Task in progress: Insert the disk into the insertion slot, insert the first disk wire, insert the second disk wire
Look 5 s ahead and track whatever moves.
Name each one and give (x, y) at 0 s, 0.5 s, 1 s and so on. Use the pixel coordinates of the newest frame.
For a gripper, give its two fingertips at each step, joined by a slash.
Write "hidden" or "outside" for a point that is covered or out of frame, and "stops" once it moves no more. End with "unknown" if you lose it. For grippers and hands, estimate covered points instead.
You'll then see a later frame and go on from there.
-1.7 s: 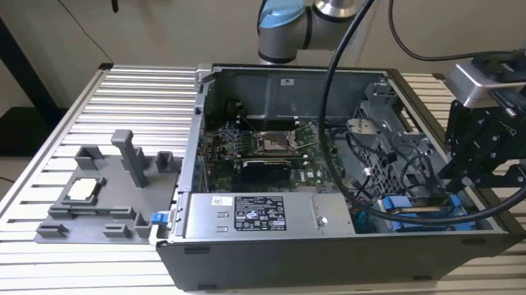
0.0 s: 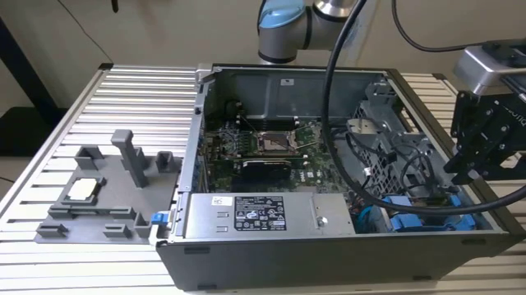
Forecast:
gripper: (452, 170)/(460, 180) (449, 165)/(456, 175) (444, 158)/(450, 168) (439, 152)/(445, 161) (437, 149)/(443, 158) (430, 149)/(436, 158) (420, 149)/(425, 158) (408, 150)/(414, 159) (400, 149)/(405, 158) (397, 150)/(402, 159) (391, 148)/(396, 156)

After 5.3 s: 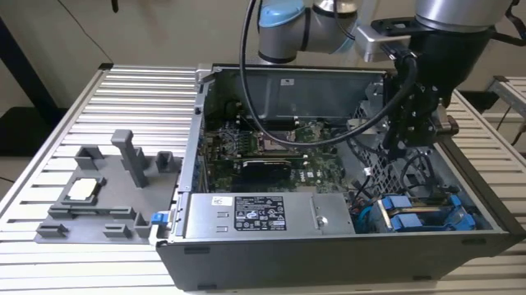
gripper: (390, 147)/(395, 155) (388, 147)/(393, 155) (387, 148)/(392, 156) (388, 150)/(393, 158) (387, 152)/(392, 160) (385, 153)/(391, 160) (385, 153)/(391, 160) (386, 155)/(389, 158) (386, 155)/(389, 158) (389, 160)/(391, 163) (394, 169)/(397, 172)

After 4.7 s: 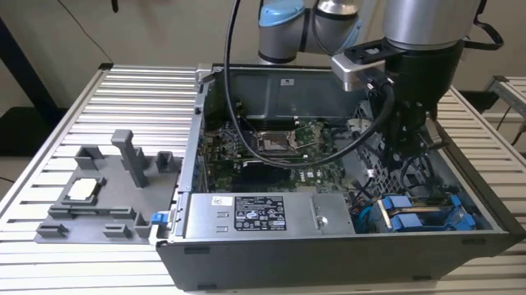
black disk cable: (372, 150) (376, 152) (380, 154) (383, 156) (388, 158) (393, 160) (396, 161) stops
gripper: (391, 164)/(393, 167) (396, 172)/(399, 176) (402, 178)/(405, 182) (408, 180)/(411, 183) (414, 180)/(417, 184) (421, 181)/(424, 184) (428, 182)/(431, 186) (427, 181)/(430, 185) (427, 181)/(429, 185) (429, 186)/(432, 190) (429, 187)/(432, 191)

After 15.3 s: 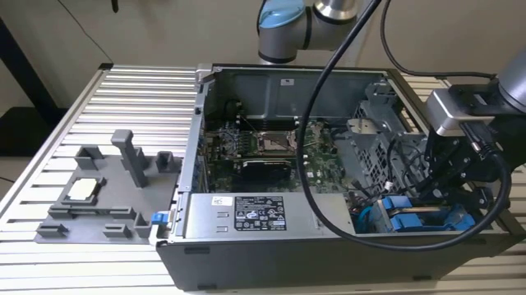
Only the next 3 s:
gripper: (424, 191)/(426, 195) (423, 192)/(425, 196) (423, 193)/(425, 198) (424, 188)/(429, 197) (429, 182)/(434, 192) (434, 177)/(439, 186) (434, 177)/(439, 186)

